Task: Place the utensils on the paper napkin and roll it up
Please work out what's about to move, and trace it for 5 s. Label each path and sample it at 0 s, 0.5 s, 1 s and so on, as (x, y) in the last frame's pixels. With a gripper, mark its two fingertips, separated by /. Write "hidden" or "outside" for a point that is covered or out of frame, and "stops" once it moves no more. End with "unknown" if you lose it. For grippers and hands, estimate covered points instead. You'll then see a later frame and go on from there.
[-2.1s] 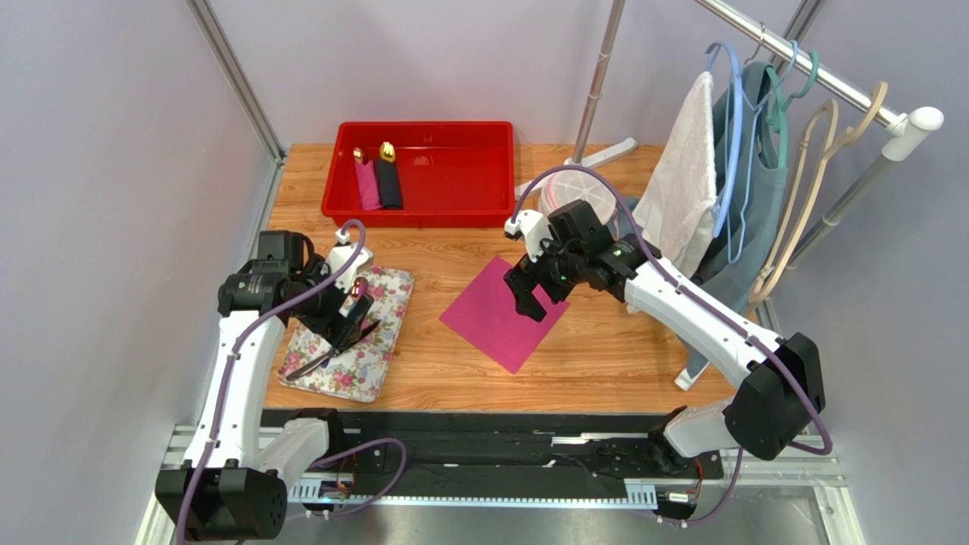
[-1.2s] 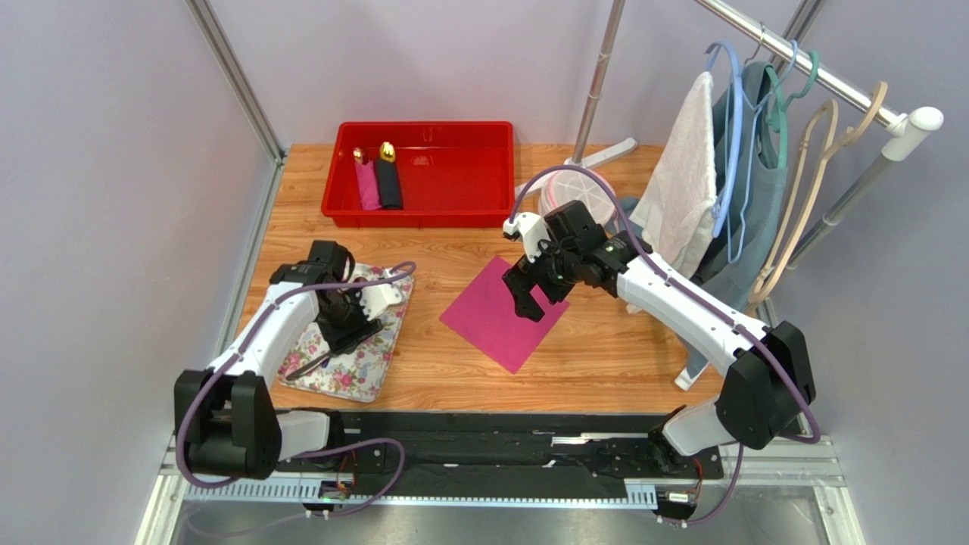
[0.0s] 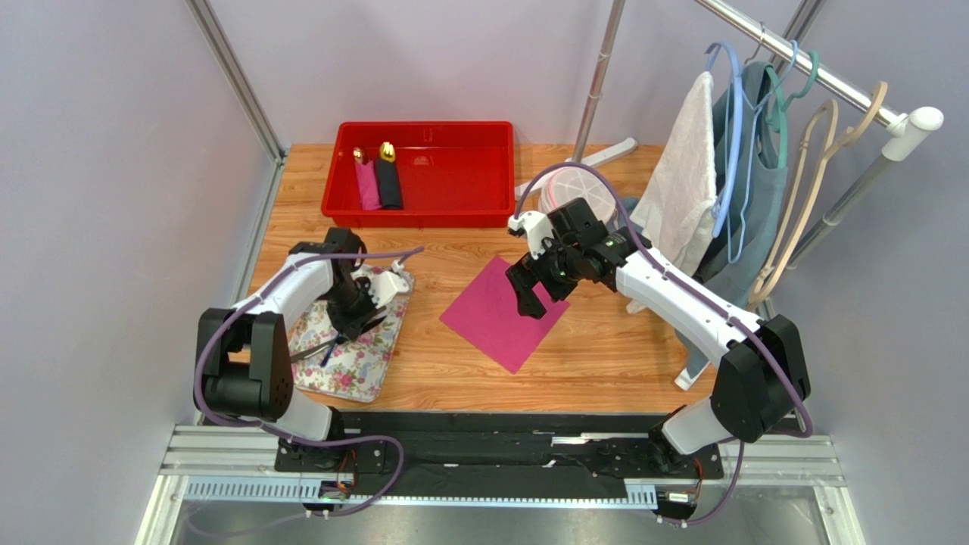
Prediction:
black knife: (336, 339) (384, 259) (413, 214) (418, 187) (418, 193) (417, 194) (429, 202) (472, 239) (511, 299) (504, 286) (501, 286)
robot's left gripper: (354, 337)/(354, 337) (397, 246)/(397, 246) (421, 184)/(421, 184) (411, 165)/(411, 165) (411, 170)/(411, 170) (411, 170)/(411, 170) (414, 171)/(404, 175) (342, 166)/(371, 158) (332, 196)/(366, 187) (337, 205)/(370, 195) (340, 208)/(372, 197)
robot's right gripper: (521, 312)/(548, 284) (516, 278)/(540, 258) (485, 207)/(488, 193) (460, 195)/(452, 185) (430, 209)/(423, 199) (421, 215)/(418, 210) (417, 210)/(416, 209) (488, 269)/(491, 269) (512, 304)/(515, 304) (504, 291)/(507, 291) (502, 293)/(504, 293)

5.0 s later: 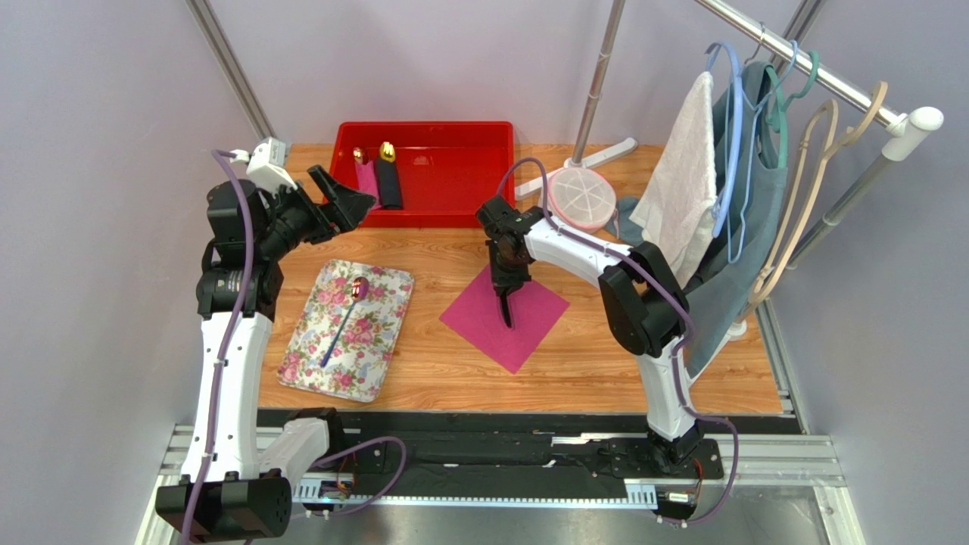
iridescent purple spoon: (345, 319) (345, 319) (345, 319) (345, 319) (345, 319) (345, 319) (351, 314) (395, 282) (453, 283) (495, 292) (491, 288)
robot's left gripper: (340, 208)/(372, 197) (341, 209)/(372, 197) (341, 210)/(373, 198) (338, 222)/(375, 221) (335, 286)/(355, 297) (340, 311)/(352, 316) (348, 307)/(351, 308) (381, 267)/(381, 267) (485, 262)/(485, 262) (499, 279)/(499, 279) (492, 276)/(492, 276)
robot's right gripper: (502, 293)/(504, 293) (503, 298)/(505, 298) (501, 298)/(508, 298) (501, 281)/(513, 281) (514, 278)/(526, 277) (513, 272)/(525, 272) (521, 273)/(533, 273) (540, 276)/(552, 277) (551, 268)/(563, 269) stops

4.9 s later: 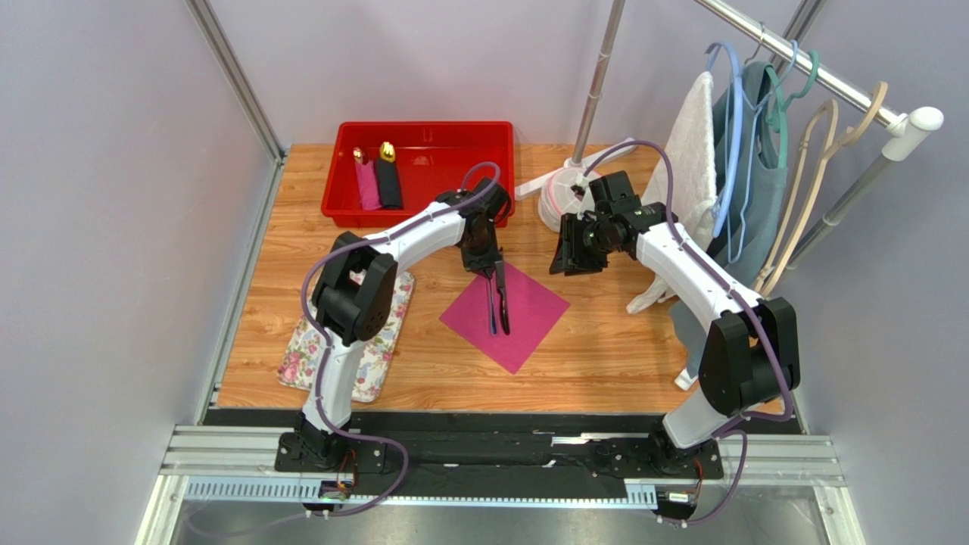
robot's left gripper: (491, 276)/(491, 276) (495, 277)/(495, 277) (495, 277)/(498, 277) (491, 270)/(505, 267) (424, 262)/(463, 276) (435, 296)/(457, 330) (461, 331)/(464, 363) (492, 381)/(489, 392) (503, 373)/(500, 383) (508, 373)/(507, 375) (514, 363)/(514, 363)
robot's right gripper: (552, 271)/(564, 272) (552, 273)/(564, 274) (552, 274)/(563, 275) (550, 276)/(562, 277) (539, 291)/(544, 292) (539, 319)/(543, 320) (536, 329)/(539, 329) (530, 318)/(538, 319) (531, 303)/(539, 304) stops

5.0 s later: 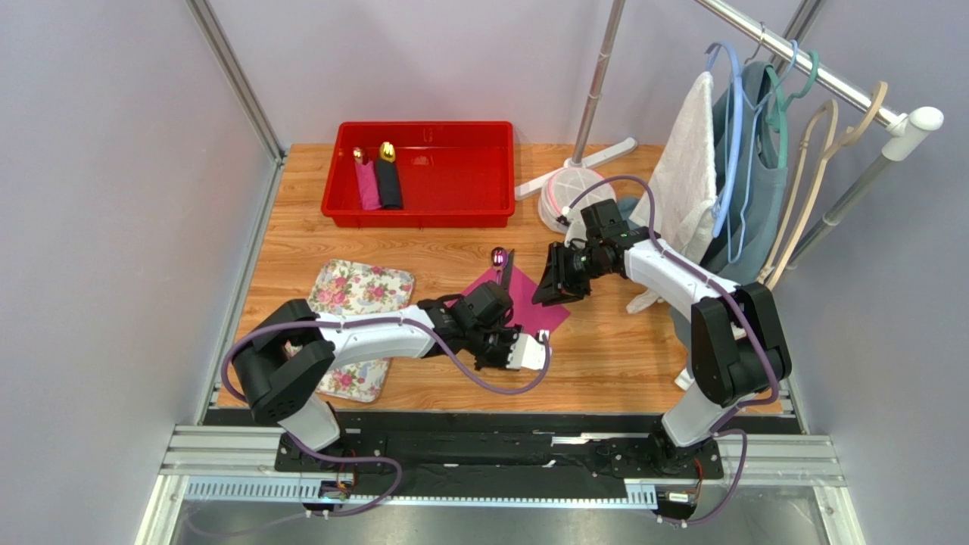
robot's left gripper: (514, 363)/(514, 363) (511, 335)/(511, 335) (507, 320)/(507, 320) (507, 309)/(507, 309) (508, 305)/(508, 305) (496, 304)/(497, 317) (449, 299)/(456, 308) (436, 315)/(449, 318) (445, 316)/(451, 316) (456, 316)/(456, 316) (473, 300)/(473, 300)
robot's right gripper: (534, 300)/(542, 302) (532, 300)/(543, 303) (527, 307)/(541, 312) (529, 315)/(536, 318) (524, 325)/(529, 327) (531, 304)/(536, 307) (526, 316)/(531, 318) (524, 324)/(529, 326) stops

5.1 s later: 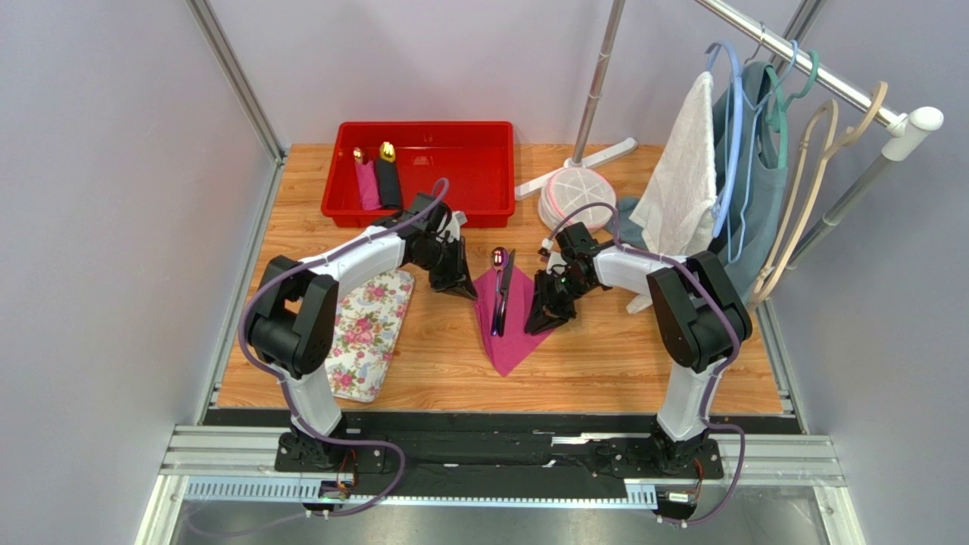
robot's left gripper: (476, 296)/(476, 296) (483, 293)/(483, 293) (486, 290)/(486, 290) (477, 292)/(480, 290) (453, 291)/(469, 302) (509, 353)/(505, 378) (507, 362)/(502, 380) (508, 371)/(508, 371) (511, 346)/(511, 346) (508, 319)/(508, 319) (506, 311)/(506, 311)
robot's right gripper: (526, 330)/(530, 332) (527, 331)/(530, 332) (527, 331)/(530, 332) (527, 331)/(531, 332) (523, 326)/(526, 327) (526, 312)/(529, 313) stops

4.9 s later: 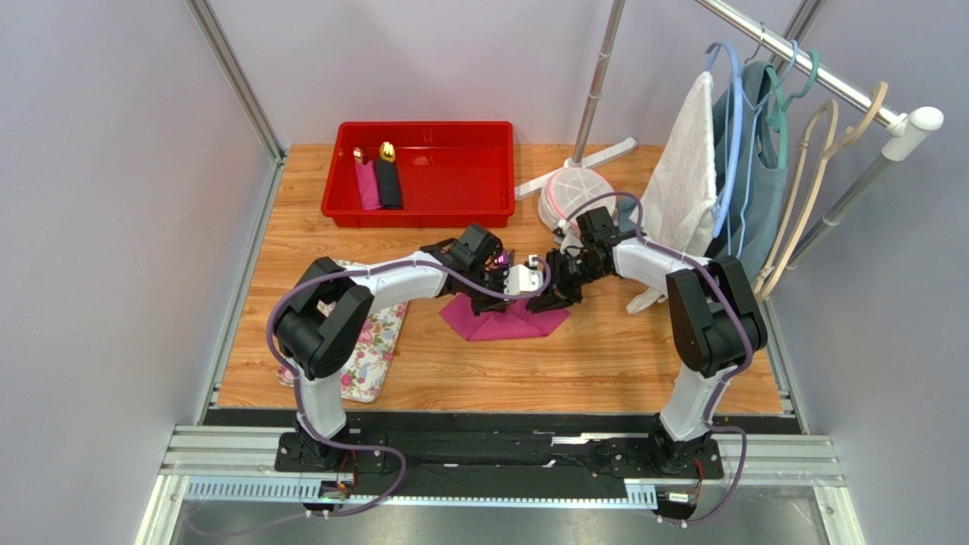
robot's left gripper: (505, 312)/(505, 312) (506, 307)/(506, 307) (507, 304)/(507, 304) (483, 287)/(487, 290) (494, 327)/(494, 327) (486, 334)/(486, 334) stops
robot's right gripper: (527, 308)/(530, 310) (517, 322)/(520, 323) (519, 326)/(520, 327) (519, 328)/(520, 329) (519, 328)/(519, 328) (519, 328)/(519, 328) (513, 324)/(514, 325) (507, 332)/(508, 332) (522, 330)/(522, 330) (536, 330)/(536, 331) (539, 330)/(540, 331)

